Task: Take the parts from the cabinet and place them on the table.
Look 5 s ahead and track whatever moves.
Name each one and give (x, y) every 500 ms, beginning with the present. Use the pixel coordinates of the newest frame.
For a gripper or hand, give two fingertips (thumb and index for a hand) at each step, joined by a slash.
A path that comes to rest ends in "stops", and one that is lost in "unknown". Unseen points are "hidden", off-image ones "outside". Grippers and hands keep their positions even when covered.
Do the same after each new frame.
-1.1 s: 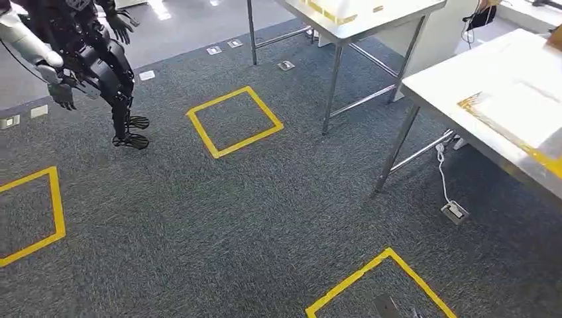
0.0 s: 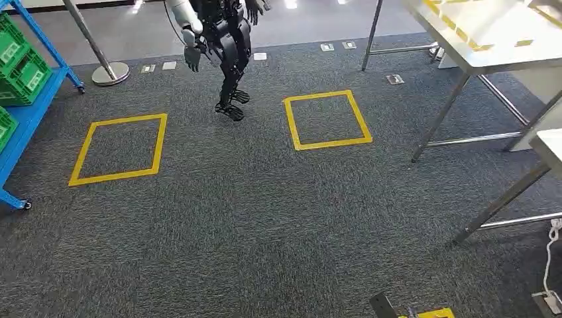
handheld VR controller: hidden hidden hidden hidden hidden hidden hidden hidden (55, 105) (105, 79) (119, 77)
human hand on the right: outside outside outside outside outside outside outside outside (56, 110)/(68, 106) (106, 83)/(118, 81) (120, 80)/(132, 82)
humanoid robot hand on the left: (201, 55)/(197, 71) (257, 52)/(250, 67) (312, 49)/(303, 64) (368, 53)/(356, 68) (422, 64)/(406, 78) (480, 86)/(464, 98) (540, 115)/(525, 124) outside outside outside outside
humanoid robot hand on the right: (263, 13)/(256, 25) (325, 16)/(316, 27) (387, 20)/(376, 30) (454, 33)/(441, 41) (524, 51)/(507, 59) outside outside outside outside outside outside

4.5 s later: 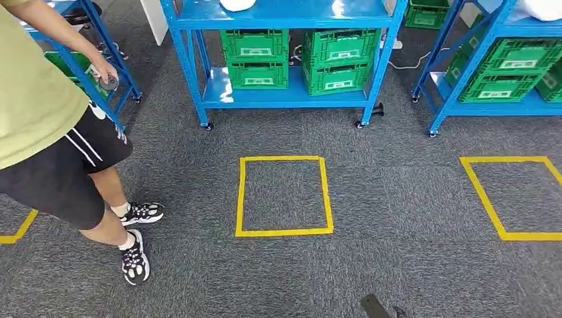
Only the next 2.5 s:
handheld VR controller: (105, 79) (119, 77) (133, 76) (137, 82) (130, 74) (124, 70)
handheld VR controller: hidden hidden (2, 181) (24, 169) (56, 160) (64, 170)
right gripper: (366, 297)/(414, 317) (370, 301)/(417, 317) (373, 306)/(421, 317) (385, 316)/(432, 317) outside outside
human hand on the left: outside outside (8, 172)/(8, 194) (37, 162)/(41, 180) (66, 153)/(76, 168) (76, 162)/(84, 175)
human hand on the right: (106, 83)/(118, 81) (120, 80)/(132, 82) (134, 77)/(146, 83) (136, 85)/(147, 86) (133, 74)/(142, 73) (130, 72)/(138, 70)

